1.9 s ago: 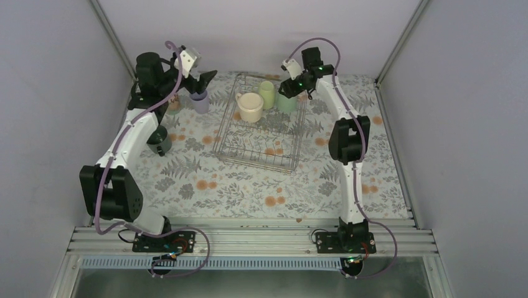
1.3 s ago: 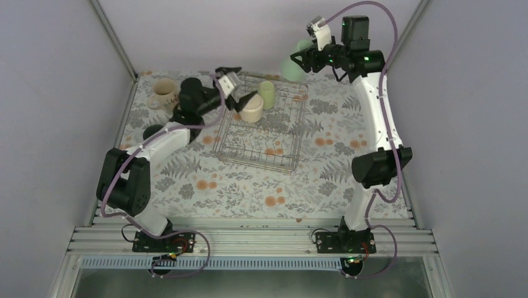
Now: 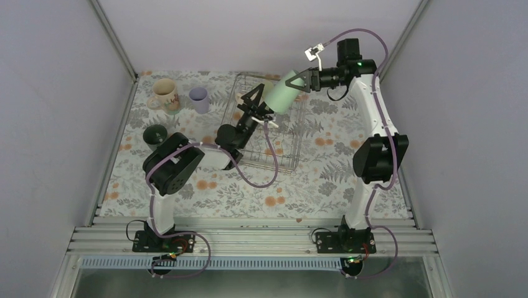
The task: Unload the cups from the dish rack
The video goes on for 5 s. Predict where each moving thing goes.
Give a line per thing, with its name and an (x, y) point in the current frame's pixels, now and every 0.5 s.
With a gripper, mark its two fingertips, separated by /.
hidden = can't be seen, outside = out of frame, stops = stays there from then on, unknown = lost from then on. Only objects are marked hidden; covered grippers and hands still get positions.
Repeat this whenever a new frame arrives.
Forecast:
mint green cup: (283, 92) (283, 92) (282, 87) (222, 19) (184, 101) (185, 125) (186, 133) stops
plain cream mug: (250, 107) (250, 107) (250, 107) (250, 107) (250, 107) (250, 107) (250, 107) (251, 107) (254, 109) (257, 112) (263, 113)
robot's left gripper: (264, 85)/(274, 94) (276, 90)/(277, 91) (272, 82)/(273, 83) (205, 15)/(206, 16) (185, 94)/(185, 95) (185, 116)/(185, 118) (185, 124)/(185, 125) (185, 127)/(185, 128) (189, 122)/(188, 135) (197, 90)/(197, 111) (229, 77)/(228, 100)
robot's right gripper: (287, 83)/(290, 81) (285, 85)/(287, 85) (293, 68)/(313, 55) (311, 63)/(335, 47) (270, 88)/(286, 69) (251, 106)/(263, 87) (244, 112)/(255, 95) (241, 110)/(253, 94) (243, 110)/(254, 94) (256, 120)/(265, 106) (268, 138)/(279, 124)

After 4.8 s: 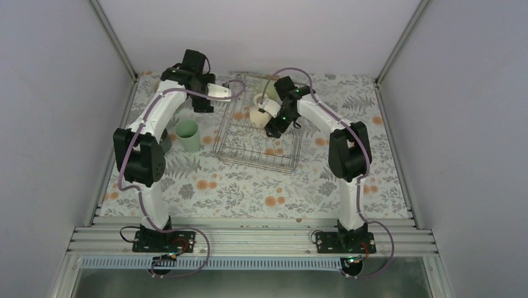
plain cream mug: (262, 114) (267, 113) (269, 113) (269, 113) (273, 113) (275, 114) (276, 113) (279, 113) (280, 109) (278, 106) (277, 106)
robot's left gripper: (214, 86)/(213, 109) (250, 57)/(252, 81) (261, 81)/(264, 99) (260, 95)/(264, 108) (261, 105)/(265, 114) (265, 107)/(268, 114) (268, 112)/(271, 116) (275, 115)/(275, 115) (275, 116)/(276, 117) (267, 114)/(267, 115) (268, 112)/(268, 113)
robot's right gripper: (267, 136)/(278, 122) (278, 133)/(289, 120) (308, 104)/(325, 92) (305, 109)/(325, 97) (306, 106)/(327, 93) (306, 110)/(327, 97) (306, 110)/(326, 97) (306, 108)/(326, 96) (302, 110)/(319, 95) (300, 110)/(309, 88) (301, 116)/(305, 94)

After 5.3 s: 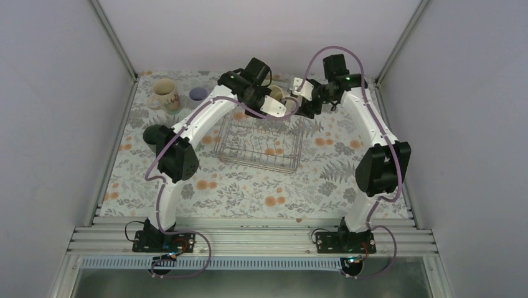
plain cream mug: (280, 100) (280, 100) (281, 100) (305, 91) (334, 92) (343, 103) (349, 107) (352, 111) stops
robot's left gripper: (271, 110)/(270, 111) (272, 109)/(271, 111) (271, 108)/(270, 110) (280, 73)/(275, 100) (262, 47)/(269, 74) (254, 72)/(256, 96) (264, 65)/(265, 89) (264, 67)/(265, 91) (269, 64)/(269, 89) (272, 64)/(272, 89) (270, 59)/(271, 83)
robot's right gripper: (292, 113)/(296, 93) (290, 99)/(292, 89) (291, 101)/(292, 96) (310, 94)/(313, 90) (343, 99)/(347, 97) (349, 107)/(353, 106) (355, 112)/(359, 111) (358, 117)/(361, 116) (357, 118)/(368, 116) (357, 114)/(374, 109) (357, 109)/(382, 101)

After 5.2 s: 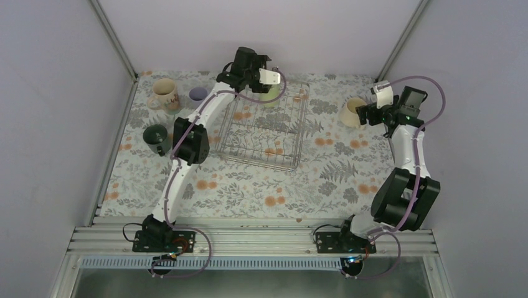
lime green cup: (270, 93) (269, 109) (269, 114) (269, 114) (269, 116) (274, 119) (280, 110) (287, 98) (293, 87) (304, 86) (310, 74)
robot's left gripper: (271, 62)/(271, 86) (276, 82)/(271, 105) (273, 87)/(266, 111) (251, 92)/(243, 114) (259, 100)/(250, 121) (264, 111)/(260, 119) (264, 113)/(263, 115) (274, 63)/(274, 66) (286, 89)/(287, 92) (298, 91)/(298, 94) (304, 82)/(303, 103)
robot's right gripper: (357, 109)/(381, 101) (356, 107)/(381, 99) (355, 108)/(379, 100) (350, 109)/(373, 100) (346, 113)/(368, 103) (343, 116)/(365, 106) (339, 116)/(360, 106) (324, 114)/(331, 102) (321, 102)/(320, 93) (310, 99)/(307, 90) (305, 93)/(305, 92)

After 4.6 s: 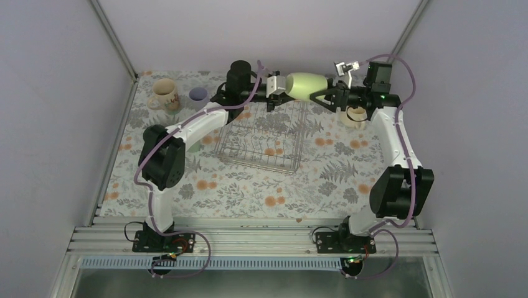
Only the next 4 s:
lime green cup: (306, 86) (311, 71) hidden (339, 128) (340, 133) stops
robot's left gripper: (299, 92)/(299, 96) (306, 78)/(305, 107) (273, 64)/(277, 93) (194, 26)/(202, 54) (143, 46)/(161, 69) (118, 64)/(145, 79) (125, 103)/(155, 110) (134, 133)/(163, 137) (135, 135)/(164, 139)
robot's right gripper: (310, 97)/(308, 89) (307, 91)/(307, 90) (321, 60)/(322, 59) (333, 116)/(334, 115) (333, 143)/(334, 142) (327, 140)/(345, 126) (330, 132)/(358, 121) (329, 149)/(356, 143) (325, 156)/(351, 149)

